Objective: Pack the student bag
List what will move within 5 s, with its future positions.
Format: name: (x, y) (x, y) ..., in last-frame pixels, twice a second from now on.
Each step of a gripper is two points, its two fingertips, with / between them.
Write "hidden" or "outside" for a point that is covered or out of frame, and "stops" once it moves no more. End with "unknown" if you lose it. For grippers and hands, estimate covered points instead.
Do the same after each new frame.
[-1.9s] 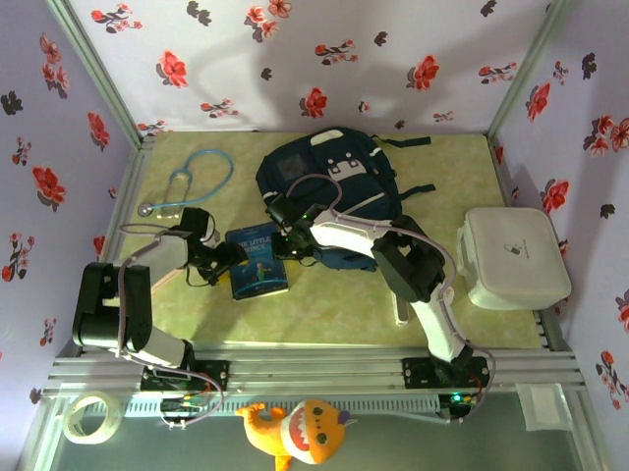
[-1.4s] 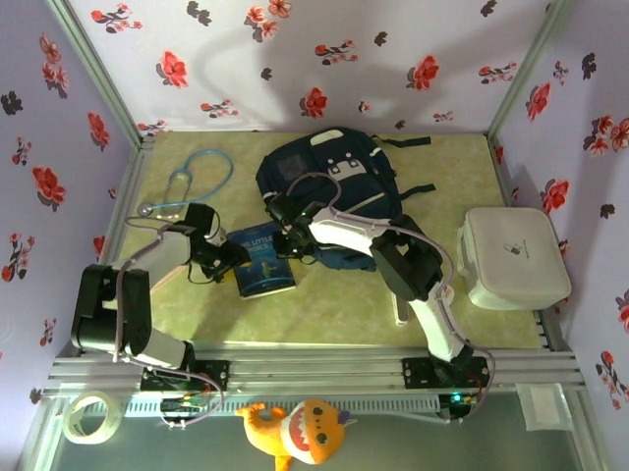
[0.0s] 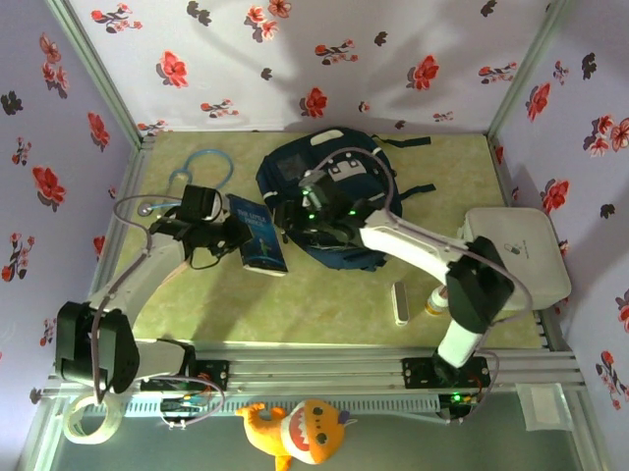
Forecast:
blue Little Prince book: (257, 235) (273, 201) (290, 168) (300, 149) (309, 160) (353, 179) (399, 187) (410, 196) (421, 205) (420, 208) (411, 206)
robot's left gripper: (249, 238)/(251, 237) (275, 189)/(277, 188) (297, 166)/(298, 164) (299, 152)/(299, 150) (292, 169)/(296, 157) (253, 193)/(278, 178) (311, 194)/(343, 202) (352, 212)/(370, 227) (352, 216)/(363, 226) (355, 220)/(359, 224) (352, 211)/(352, 211)
robot's right gripper: (280, 217)/(297, 220) (318, 187)/(332, 208) (329, 172)/(331, 196) (328, 163)/(327, 181) (325, 172)/(325, 174) (365, 184)/(367, 186) (419, 200)/(421, 202) (431, 211)/(433, 213) (431, 217)/(433, 219) (431, 217)/(433, 219) (442, 219)/(444, 221)

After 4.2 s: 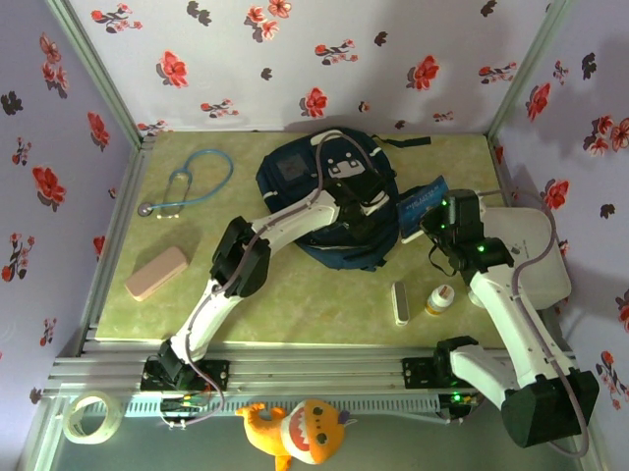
blue Little Prince book: (426, 209) (417, 207) (408, 206) (399, 204) (372, 202) (353, 198) (349, 194) hidden hidden hidden hidden
robot's left gripper: (352, 218)/(361, 227) (356, 222)/(356, 222) (338, 189)/(338, 189) (329, 174)/(329, 174) (335, 174)/(335, 174) (336, 174)/(336, 174) (335, 174)/(335, 174) (331, 173)/(331, 173) (328, 171)/(328, 171) (327, 176)/(328, 176) (287, 199)/(308, 191)
robot's right gripper: (431, 217)/(432, 219) (437, 218)/(439, 220) (443, 218)/(445, 220) (407, 218)/(408, 219) (382, 213)/(383, 215) (363, 212)/(365, 213) (358, 207)/(359, 209) (338, 187)/(339, 189) (335, 184)/(340, 195) (366, 208)/(377, 224) (383, 213)/(401, 232)

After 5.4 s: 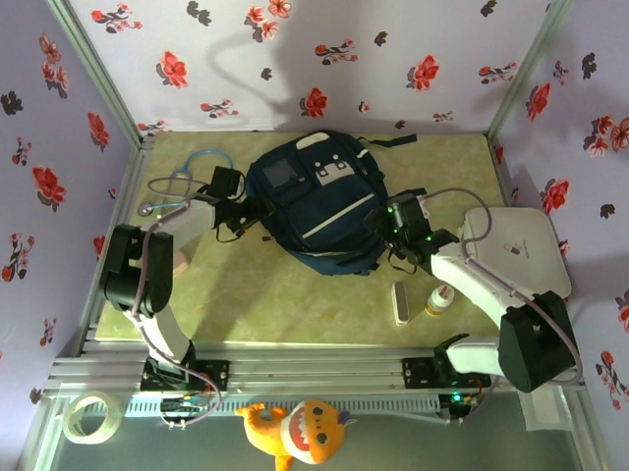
robot's left gripper: (254, 224)/(270, 211) (263, 222)/(271, 214) (267, 216)/(267, 216) (263, 210)/(263, 210) (277, 229)/(277, 229) (282, 228)/(282, 228) (289, 217)/(289, 217) (290, 214)/(290, 214) stops
robot's right gripper: (373, 221)/(392, 238) (372, 223)/(391, 241) (371, 234)/(383, 245) (369, 222)/(377, 227) (373, 193)/(382, 198) (374, 190)/(389, 196) (312, 250)/(324, 249) (304, 236)/(313, 236) (307, 231)/(315, 231) (311, 227)/(318, 227) (318, 225)/(318, 225)

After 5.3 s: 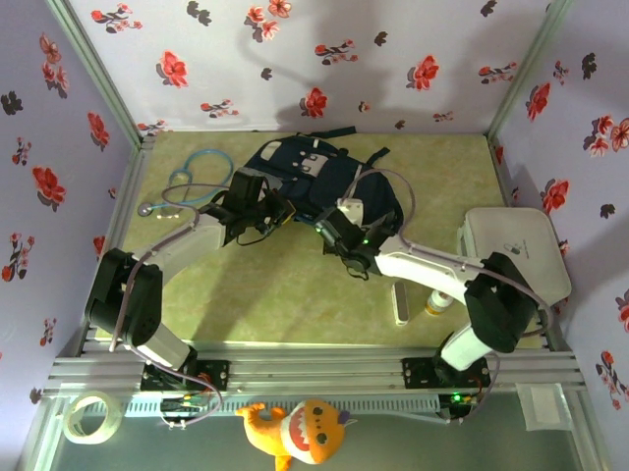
robot's left gripper: (293, 211)/(293, 211) (293, 211)/(293, 211) (293, 211)/(293, 211) (292, 211)/(292, 211) (285, 210)/(285, 210) (281, 211)/(281, 211) (280, 211)/(280, 211) (280, 211)/(280, 211) (284, 215)/(284, 215) (266, 199)/(271, 194) (247, 222)/(262, 207)
robot's right gripper: (342, 234)/(343, 234) (351, 234)/(357, 234) (349, 236)/(356, 236) (353, 236)/(354, 236) (374, 236)/(376, 236) (365, 240)/(372, 240) (366, 241)/(369, 242) (366, 243)/(368, 243) (381, 235)/(381, 235) (334, 252)/(334, 252) (306, 242)/(306, 242)

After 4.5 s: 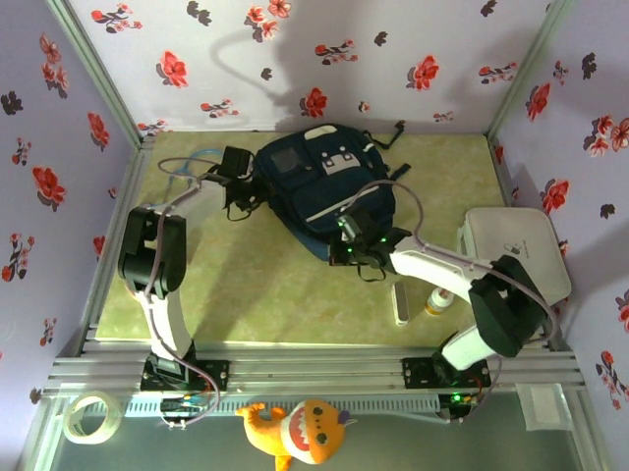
navy blue backpack: (327, 192) (322, 193) (319, 193) (320, 192) (320, 191) (320, 191) (320, 191) (315, 192) (306, 192) stops
robot's left gripper: (267, 199)/(272, 194) (247, 221)/(262, 207) (283, 241)/(295, 227) (293, 237)/(295, 235) (295, 235)/(296, 235) (295, 235)/(296, 235) (293, 233)/(293, 233) (267, 228)/(278, 218) (244, 229)/(255, 214) (258, 236)/(264, 227) (267, 238)/(274, 228)
robot's right gripper: (335, 252)/(335, 252) (306, 243)/(306, 243) (306, 242)/(306, 242) (313, 247)/(313, 247) (341, 244)/(342, 244) (338, 246)/(342, 246) (362, 240)/(363, 240) (347, 238)/(348, 238) (291, 240)/(292, 240) (285, 243)/(286, 243) (285, 245)/(286, 245)

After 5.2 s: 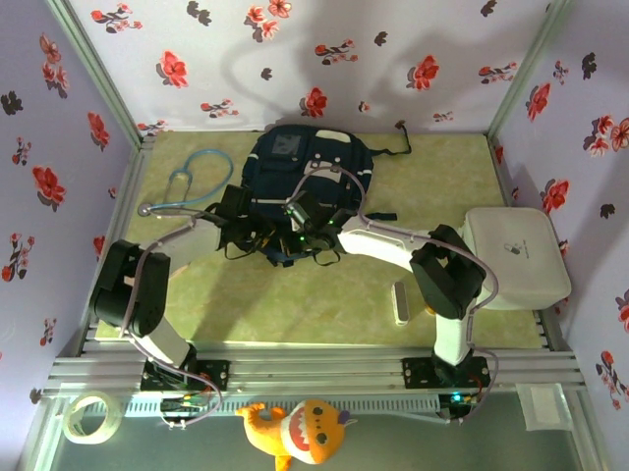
navy blue backpack: (305, 191) (305, 191) (305, 191) (304, 191) (303, 191) (303, 191) (302, 194) (311, 197) (316, 198) (299, 197) (299, 197)
robot's left gripper: (269, 237)/(273, 232) (273, 230)/(274, 230) (267, 230)/(271, 226) (278, 212)/(292, 210) (302, 221)/(313, 222) (308, 223)/(308, 223) (303, 225)/(303, 225) (296, 230)/(296, 230) (284, 234)/(289, 237) (306, 225)/(320, 231) (313, 227)/(313, 227)
robot's right gripper: (287, 246)/(288, 246) (321, 242)/(322, 242) (335, 235)/(336, 235) (325, 233)/(326, 233) (323, 233)/(324, 233) (324, 233)/(325, 233) (337, 230)/(338, 230) (349, 222)/(350, 222) (362, 211)/(363, 212) (333, 228)/(333, 228) (334, 229)/(334, 229)

